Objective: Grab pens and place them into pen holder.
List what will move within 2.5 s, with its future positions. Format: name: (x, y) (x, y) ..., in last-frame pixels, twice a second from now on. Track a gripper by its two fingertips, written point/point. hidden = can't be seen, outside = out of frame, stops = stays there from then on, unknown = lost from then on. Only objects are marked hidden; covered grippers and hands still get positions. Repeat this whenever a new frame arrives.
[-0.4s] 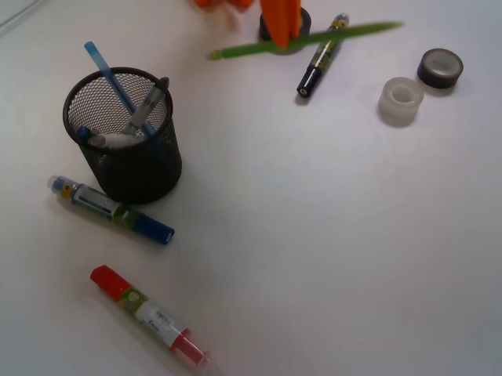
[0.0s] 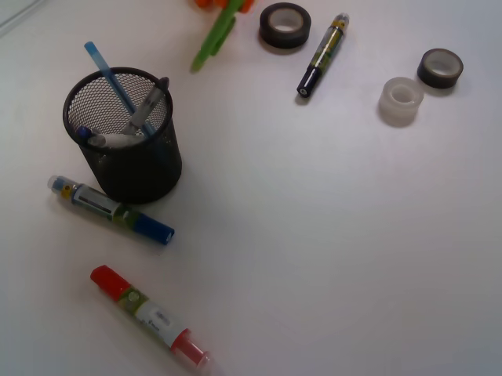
green pen: (232, 5) (171, 18) (141, 54) (136, 110) (135, 121) (135, 121)
gripper: (230, 21)/(223, 19) (142, 31)/(136, 28) (142, 61)/(136, 59) (143, 64)/(107, 47) (146, 16)/(142, 12) (192, 42)/(192, 42)

